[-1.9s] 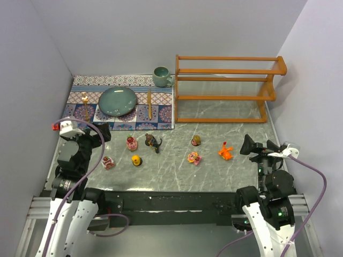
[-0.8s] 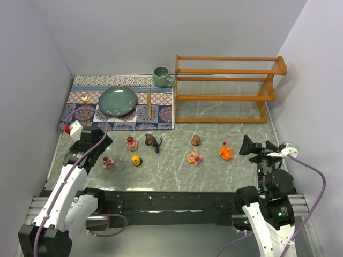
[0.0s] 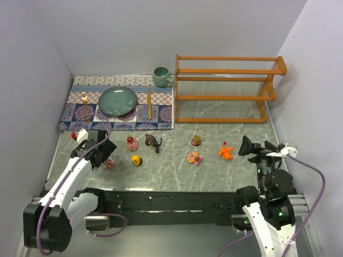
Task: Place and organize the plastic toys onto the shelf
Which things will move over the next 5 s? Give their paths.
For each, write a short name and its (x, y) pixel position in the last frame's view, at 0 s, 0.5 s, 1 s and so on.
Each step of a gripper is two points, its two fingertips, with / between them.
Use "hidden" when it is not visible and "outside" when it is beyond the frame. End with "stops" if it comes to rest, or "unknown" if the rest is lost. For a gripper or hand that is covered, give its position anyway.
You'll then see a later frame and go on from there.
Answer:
pink strawberry cake slice toy: (108, 163) (114, 161) (121, 155) (130, 149) (148, 147) (164, 150) (170, 153) (171, 153) (171, 156) (183, 146) (184, 157)
robot's left gripper: (100, 161)/(112, 148) (108, 159)/(114, 152) (114, 155)/(116, 153) (122, 145)/(125, 142) (141, 142)/(145, 140) (159, 144)/(163, 143) (166, 148)/(170, 147) (166, 148)/(170, 148) (161, 146)/(175, 145) (148, 146)/(163, 149) (160, 150)/(170, 165)
robot's right gripper: (245, 135)/(264, 139) (245, 135)/(264, 139) (241, 136)/(260, 138) (223, 135)/(240, 132) (181, 147)/(193, 139) (164, 154)/(177, 144) (164, 156)/(174, 146) (165, 156)/(171, 149) (166, 157)/(171, 152) (178, 150)/(183, 144) (182, 159)/(184, 152)

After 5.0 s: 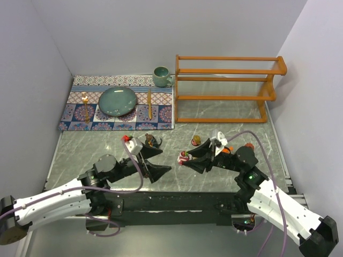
pink strawberry cake slice toy: (184, 158) (181, 163) (181, 165) (180, 166) (177, 157) (176, 155) (176, 155) (177, 155) (186, 142) (199, 122) (195, 99)
robot's left gripper: (163, 151)/(171, 167) (176, 151)/(182, 167) (183, 158)/(185, 166) (184, 159)/(185, 161) (177, 144)/(180, 146) (174, 143)/(177, 144) (175, 144)/(178, 145) (175, 144)/(178, 145) (157, 134)/(177, 138) (112, 120)/(133, 118) (95, 124)/(115, 118)
robot's right gripper: (182, 161)/(184, 153) (179, 168)/(180, 160) (179, 170)/(179, 162) (180, 169)/(180, 161) (180, 159)/(188, 144) (172, 157)/(185, 145) (167, 157)/(180, 145) (168, 156)/(175, 149) (171, 151)/(180, 144) (195, 123)/(205, 121) (190, 96)/(201, 94)

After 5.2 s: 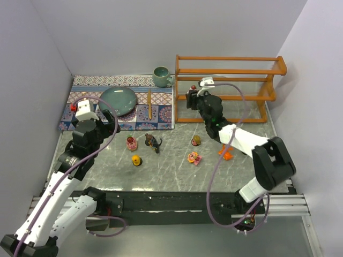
robot's left gripper: (96, 124)/(116, 118) (99, 124)/(118, 118) (100, 124)/(119, 119) (100, 124)/(119, 119) (101, 124)/(120, 119) (102, 124)/(121, 120) (106, 123)/(125, 120) (113, 127)/(131, 124) (114, 128)/(131, 126) stops
robot's right gripper: (187, 94)/(197, 92) (186, 91)/(196, 89) (186, 89)/(196, 88) (185, 87)/(195, 86) (184, 87)/(197, 87) (185, 90)/(202, 89) (187, 106)/(204, 104) (190, 138)/(206, 134) (186, 156)/(200, 150) (191, 158)/(199, 152) (193, 161)/(198, 156)

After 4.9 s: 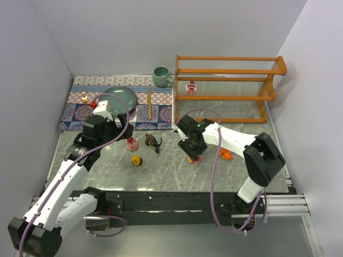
pink bear toy with yellow petals: (195, 158) (195, 158) (197, 138) (202, 117) (209, 100) (204, 121) (213, 139) stops
robot's right gripper: (193, 160)/(199, 155) (194, 161)/(198, 157) (190, 148)/(194, 145) (202, 120)/(207, 118) (209, 102)/(214, 102) (212, 92)/(212, 92) (211, 106)/(213, 106) (208, 125)/(221, 128) (207, 136)/(218, 137) (207, 137)/(217, 138) (206, 138)/(219, 139)

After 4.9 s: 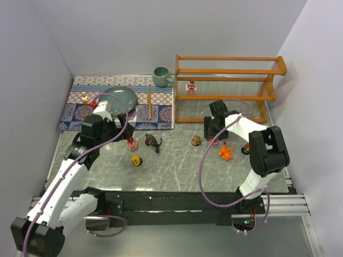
pink bear toy with yellow petals: (213, 139) (213, 139) (212, 139) (209, 129) (203, 133) (200, 135) (195, 138) (192, 140) (190, 149) (188, 155) (189, 154)
robot's left gripper: (117, 130)/(134, 128) (117, 130)/(134, 128) (119, 130)/(136, 129) (149, 135)/(164, 139) (177, 140)/(191, 150) (187, 136)/(201, 147) (193, 136)/(205, 147) (194, 142)/(200, 148) (190, 147)/(195, 155) (189, 151)/(193, 160) (188, 149)/(194, 163)
robot's right gripper: (206, 138)/(219, 139) (206, 140)/(218, 140) (206, 139)/(216, 139) (204, 127)/(213, 129) (199, 130)/(204, 132) (196, 134)/(199, 135) (190, 136)/(194, 137) (189, 138)/(193, 139) (187, 141)/(194, 141) (185, 147)/(191, 146) (187, 148)/(192, 146)

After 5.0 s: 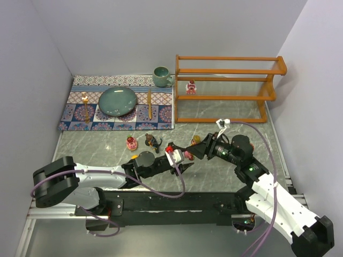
pink bear toy with yellow petals: (189, 155) (202, 128) hidden hidden hidden hidden hidden hidden hidden hidden hidden
robot's left gripper: (188, 150)/(194, 163) (168, 135)/(183, 148) (122, 121)/(141, 122) (107, 124)/(126, 123) (107, 124)/(126, 123) (108, 124)/(127, 123) stops
robot's right gripper: (187, 148)/(192, 146) (200, 123)/(210, 121) (208, 98)/(221, 98) (208, 87)/(220, 86) (207, 86)/(219, 85) (208, 83)/(219, 82) stops

